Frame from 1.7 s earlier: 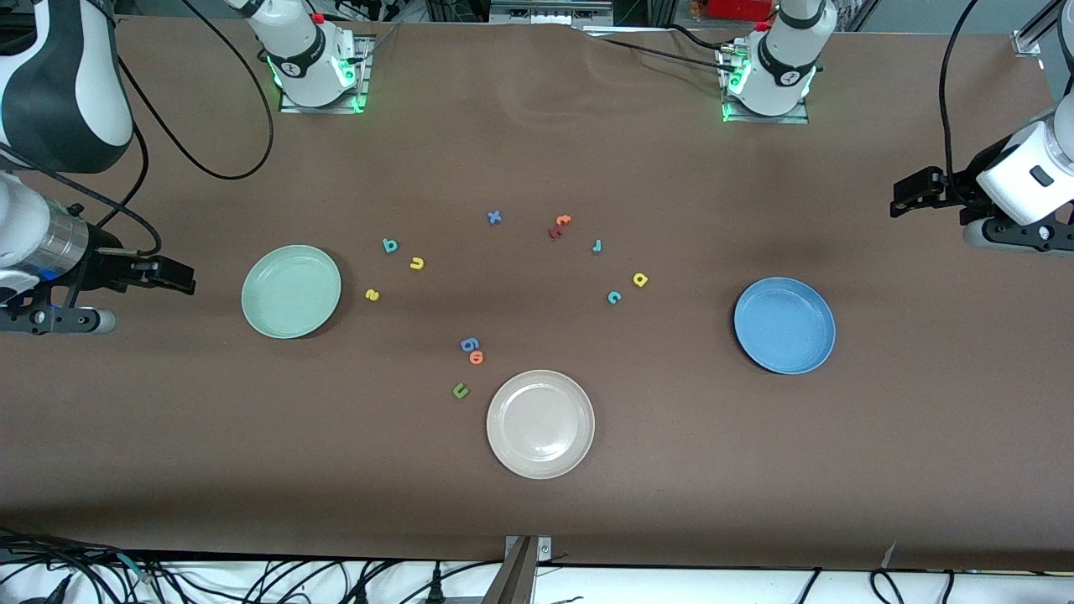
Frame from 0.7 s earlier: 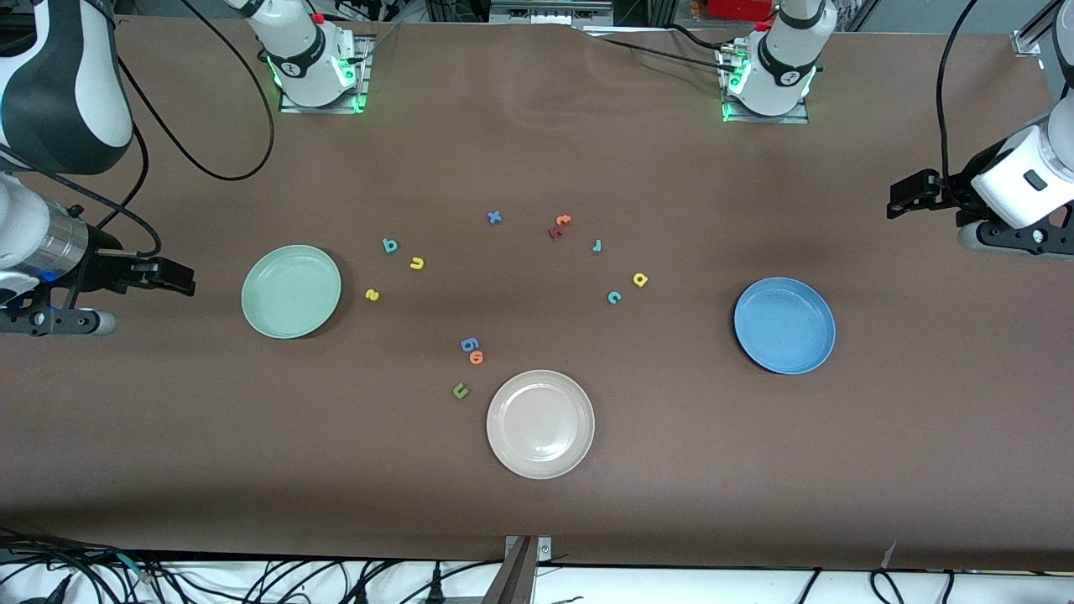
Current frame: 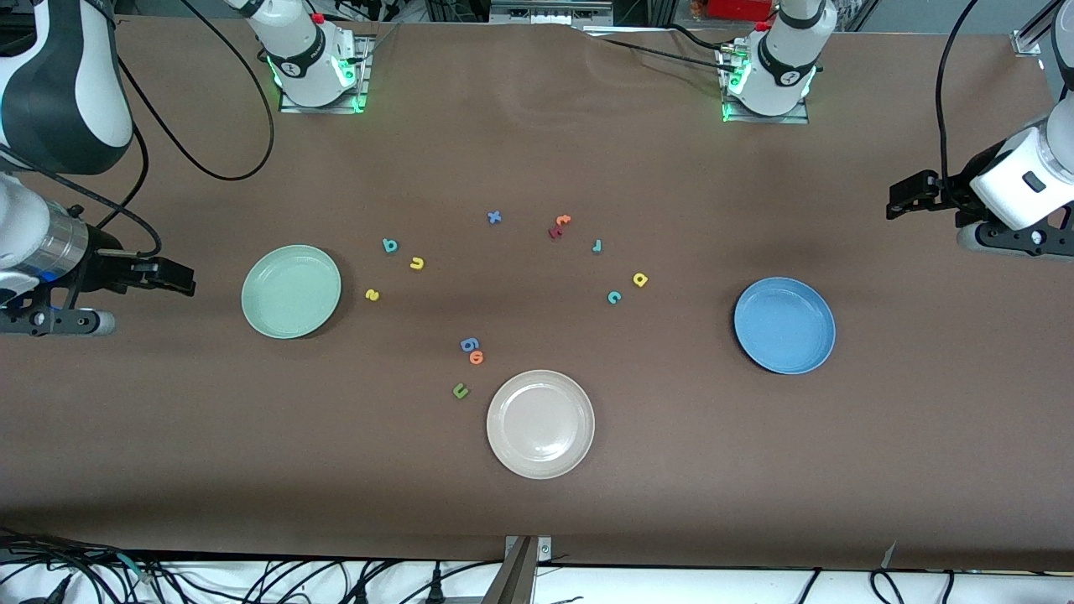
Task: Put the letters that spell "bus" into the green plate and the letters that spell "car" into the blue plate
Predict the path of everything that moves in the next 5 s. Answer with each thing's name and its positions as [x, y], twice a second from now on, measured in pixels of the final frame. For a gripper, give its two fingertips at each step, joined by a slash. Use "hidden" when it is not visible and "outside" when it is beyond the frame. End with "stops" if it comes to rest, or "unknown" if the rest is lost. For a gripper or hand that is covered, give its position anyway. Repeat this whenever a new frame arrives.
robot's left gripper: [889, 212]/[952, 218] [888, 212]/[952, 218] [888, 212]/[952, 218] [888, 212]/[952, 218] [888, 212]/[952, 218] [888, 212]/[952, 218] [888, 212]/[952, 218] [888, 211]/[952, 218] [887, 212]/[950, 219] [862, 210]/[923, 218] [797, 218]/[852, 226]
robot's right gripper: [130, 288]/[191, 290] [130, 288]/[192, 290] [130, 288]/[192, 290] [130, 288]/[192, 290] [130, 288]/[191, 290] [130, 288]/[191, 290] [130, 288]/[191, 290] [130, 288]/[191, 290] [130, 288]/[191, 290] [139, 288]/[200, 289] [167, 287]/[227, 293]

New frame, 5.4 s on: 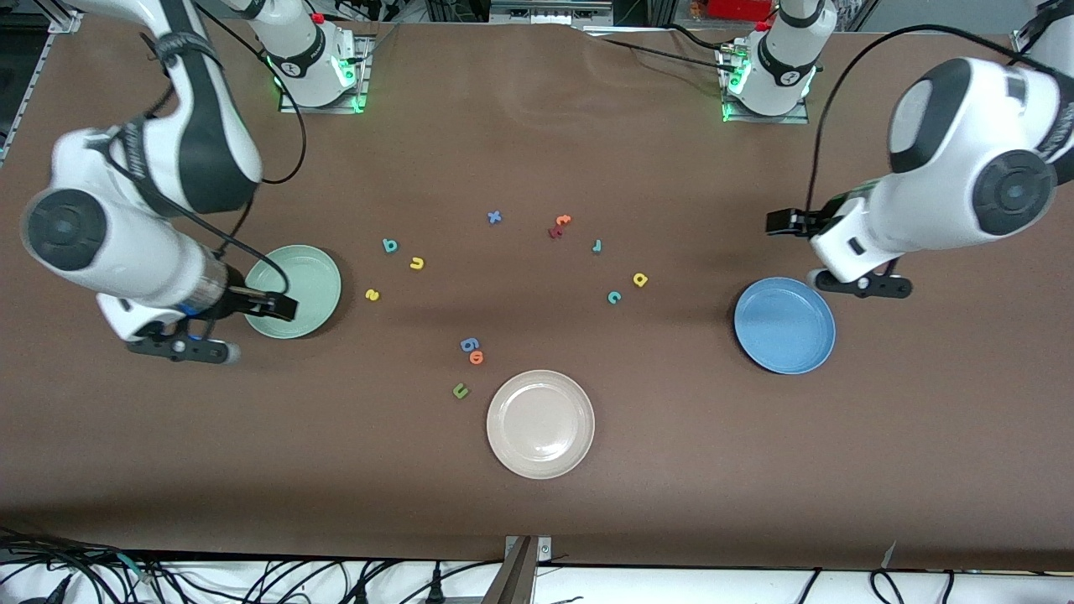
robot's left gripper: [769, 228]/[824, 233] [699, 253]/[752, 253] [648, 271]/[696, 268] [624, 272]/[667, 269] [620, 283]/[661, 280] [620, 281]/[654, 279] [623, 280]/[649, 279] stops
robot's right gripper: [235, 307]/[290, 315] [307, 311]/[355, 320] [345, 302]/[388, 309] [360, 298]/[397, 304] [367, 298]/[394, 303] [363, 297]/[391, 301] [359, 298]/[386, 302] [369, 300]/[381, 302] [359, 300]/[371, 301] [279, 298]/[293, 299] [263, 297]/[275, 297]

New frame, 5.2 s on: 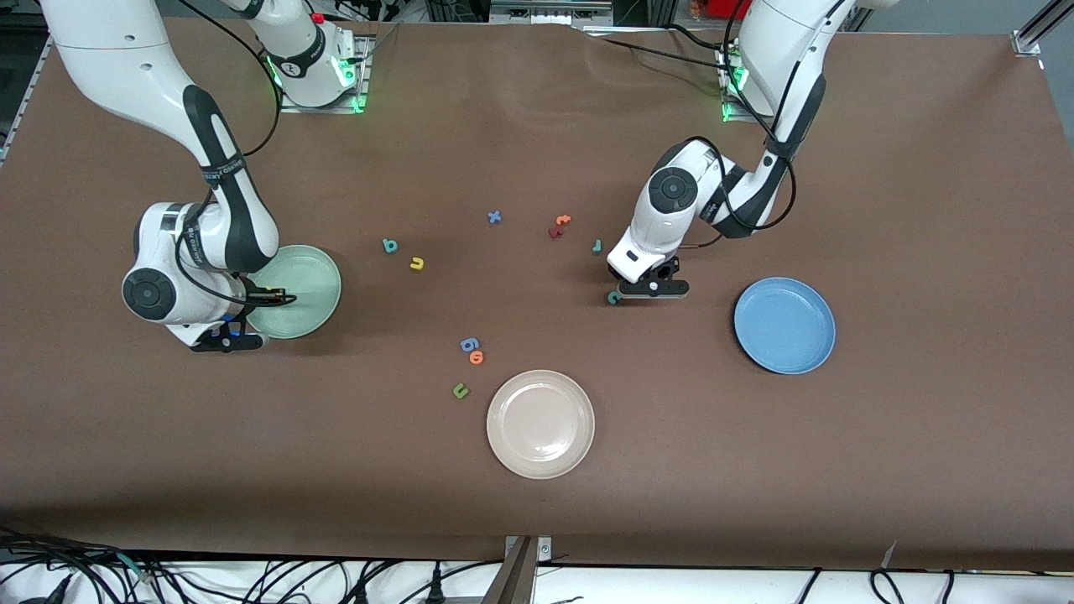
robot's left gripper: [627, 280]/[641, 279] [631, 277]/[646, 277] [672, 287]/[688, 287] [750, 308]/[766, 310] [770, 309]/[799, 315] [711, 301]/[757, 306] [625, 289]/[669, 285] [598, 295]/[638, 284] [597, 302]/[636, 288] [593, 299]/[629, 284] [597, 298]/[624, 287]
robot's right gripper: [266, 298]/[278, 297] [254, 298]/[294, 297] [276, 267]/[322, 271] [345, 251]/[389, 255] [373, 245]/[413, 241] [371, 245]/[409, 237] [377, 248]/[410, 241] [386, 248]/[401, 245] [381, 251]/[393, 249] [336, 258]/[349, 257] [286, 271]/[299, 270]

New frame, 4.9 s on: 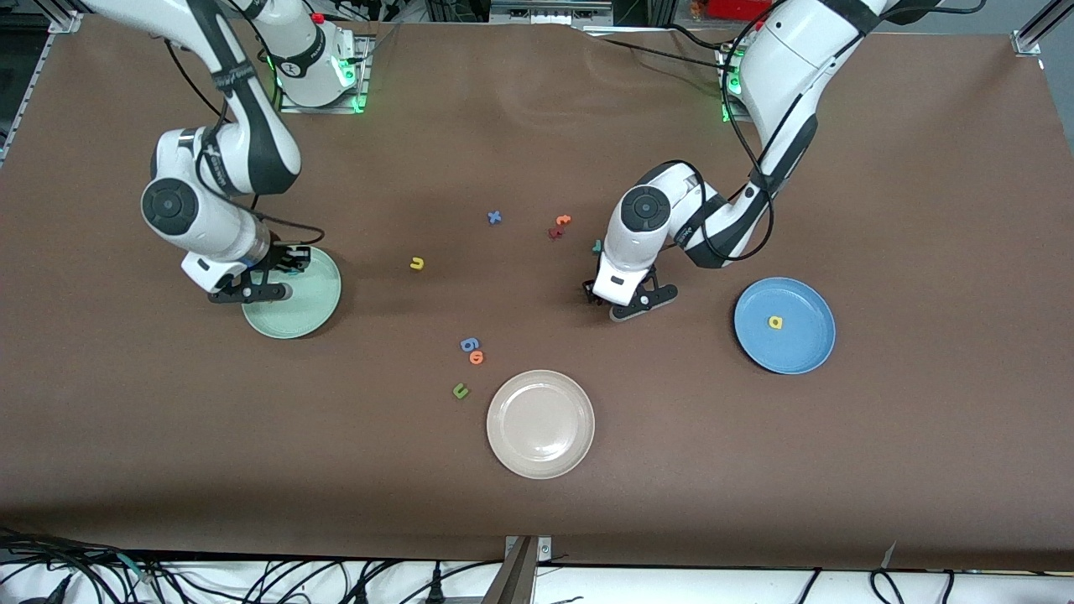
robot's left gripper: [597, 298]/[624, 287] [600, 297]/[621, 289] [602, 297]/[619, 290] [603, 296]/[617, 291] [604, 296]/[616, 291] [604, 296]/[616, 291] [632, 304]/[645, 300] [708, 316]/[722, 315] [758, 314]/[773, 315] [742, 310]/[783, 316] [656, 297]/[701, 295]
robot's right gripper: [288, 269]/[301, 268] [290, 276]/[303, 275] [274, 280]/[315, 278] [337, 257]/[379, 265] [390, 252]/[429, 264] [399, 257]/[436, 268] [404, 259]/[433, 268] [416, 265]/[429, 268] [412, 265]/[423, 269] [351, 272]/[364, 275] [317, 293]/[330, 296]

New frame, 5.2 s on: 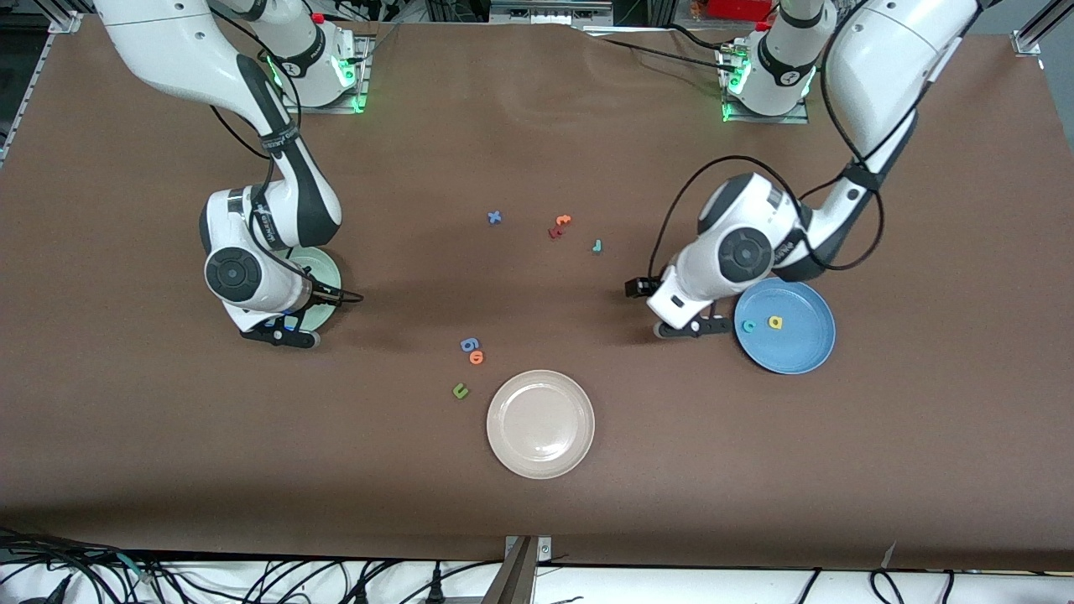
robot's left gripper: [634, 290]/[678, 287] [590, 267]/[633, 258] [584, 259]/[625, 250] [575, 250]/[613, 243] [574, 246]/[610, 241] [572, 244]/[607, 240] [578, 246]/[606, 243] [579, 245]/[605, 243] stops
robot's right gripper: [316, 296]/[328, 298] [308, 297]/[325, 300] [289, 295]/[333, 302] [253, 288]/[304, 297] [194, 282]/[249, 292] [163, 285]/[222, 288] [143, 279]/[203, 280] [146, 267]/[207, 266] [152, 266]/[212, 265] stops

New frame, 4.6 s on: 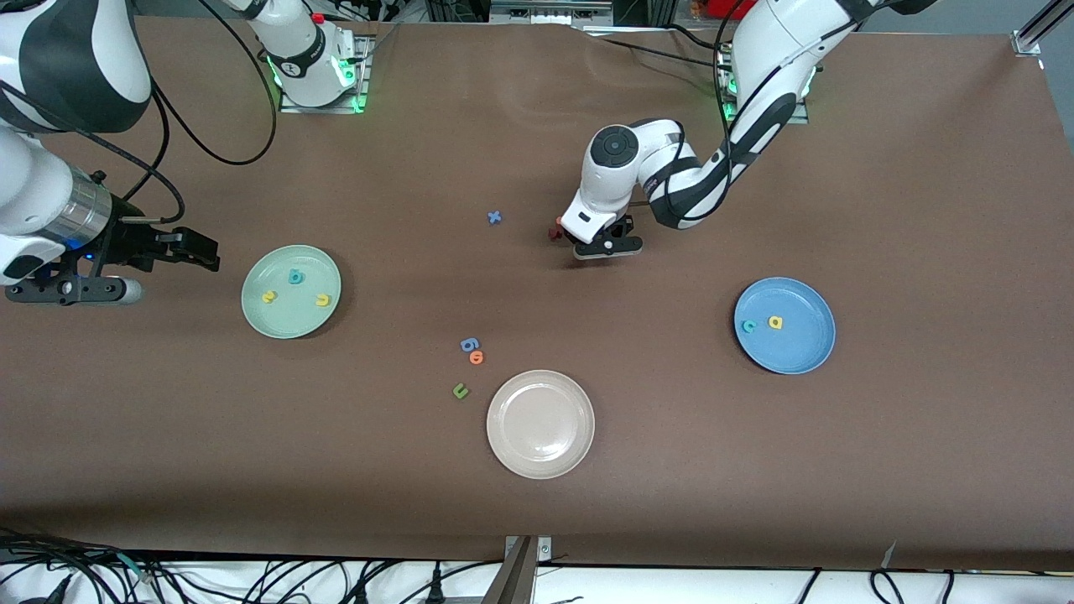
robot's left gripper: [584, 243]/[600, 241] [585, 241]/[597, 239] [586, 240]/[596, 239] [587, 240]/[594, 239] [588, 239]/[593, 239] [588, 239]/[593, 239] [600, 244]/[605, 243] [621, 259]/[626, 259] [697, 278]/[702, 278] [785, 300]/[790, 300] [781, 310]/[808, 312]

